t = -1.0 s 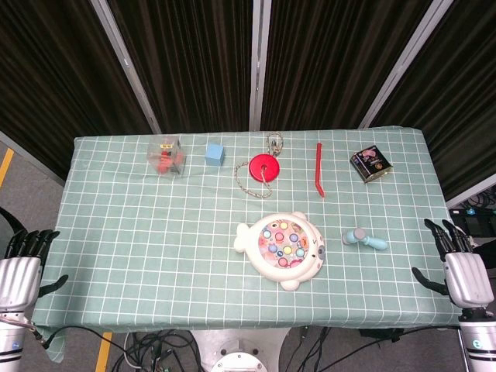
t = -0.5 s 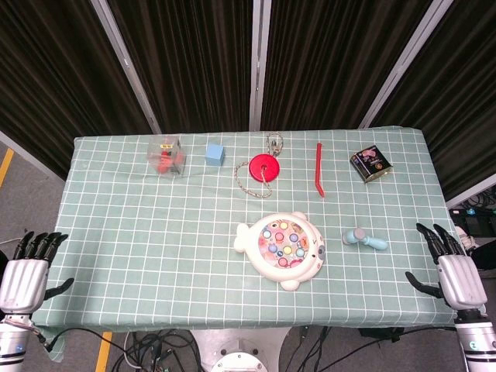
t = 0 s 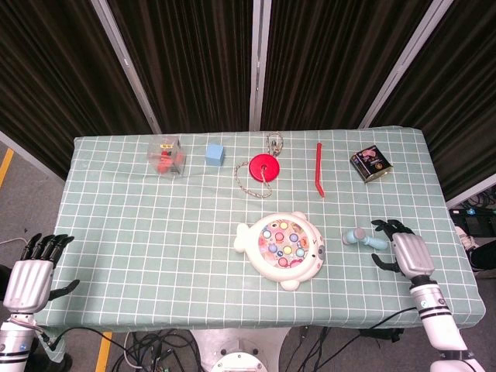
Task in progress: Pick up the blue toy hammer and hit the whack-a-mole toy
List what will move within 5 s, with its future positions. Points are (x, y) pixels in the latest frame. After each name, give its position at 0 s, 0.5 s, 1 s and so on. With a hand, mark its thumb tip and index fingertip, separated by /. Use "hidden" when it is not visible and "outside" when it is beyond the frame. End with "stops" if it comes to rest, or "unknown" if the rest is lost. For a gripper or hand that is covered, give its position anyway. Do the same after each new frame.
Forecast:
blue toy hammer: (364, 239) (364, 239) (364, 239) (364, 239) (363, 238) (360, 235) (363, 226) (308, 237) (300, 240) (302, 236) (287, 240)
left hand: (79, 281)/(74, 237) (79, 282)/(74, 238) (77, 282)/(73, 239) (77, 283)/(71, 240) (74, 284)/(69, 240) (73, 284)/(67, 240) (72, 283)/(66, 239) (71, 283)/(64, 239) stops
right hand: (372, 254)/(371, 222) (366, 249)/(365, 228) (361, 245)/(362, 232) (360, 243)/(362, 232) (359, 242)/(362, 231) (357, 239)/(360, 229) (360, 229)/(357, 216) (311, 241)/(302, 229) (302, 244)/(293, 231) (304, 241)/(295, 228) (288, 245)/(278, 232)

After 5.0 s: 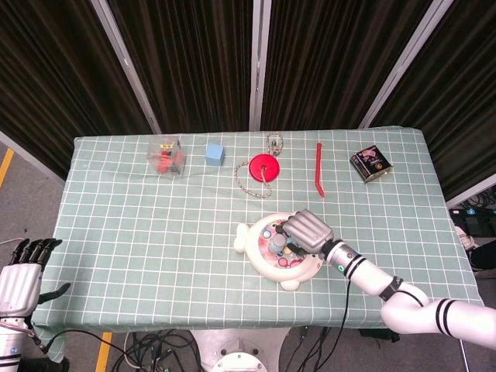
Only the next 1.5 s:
blue toy hammer: (287, 240) (308, 227) (355, 226) (365, 230)
right hand: (288, 245)/(278, 232) (306, 232)/(298, 218) (351, 230)/(349, 217) (373, 231)/(365, 203)

